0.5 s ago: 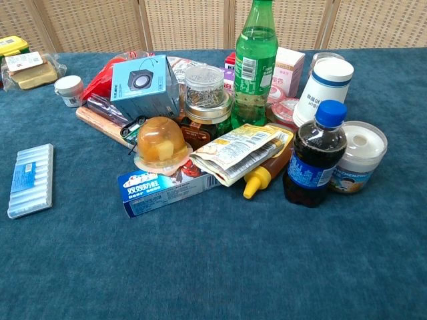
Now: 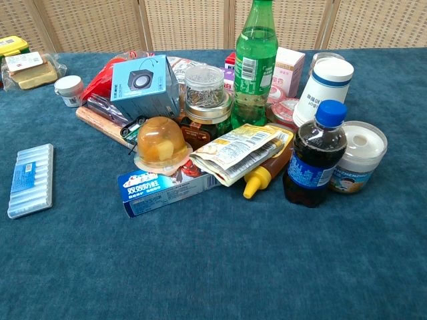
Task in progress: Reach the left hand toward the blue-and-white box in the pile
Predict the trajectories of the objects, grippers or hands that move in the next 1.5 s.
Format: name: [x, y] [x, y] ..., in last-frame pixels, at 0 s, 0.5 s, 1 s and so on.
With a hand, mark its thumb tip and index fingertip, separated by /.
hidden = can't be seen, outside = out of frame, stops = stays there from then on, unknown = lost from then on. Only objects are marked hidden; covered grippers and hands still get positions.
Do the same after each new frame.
five-fingered robot hand: outside [16, 105]/[52, 15] [85, 110]/[121, 32] [127, 108]/[153, 46]

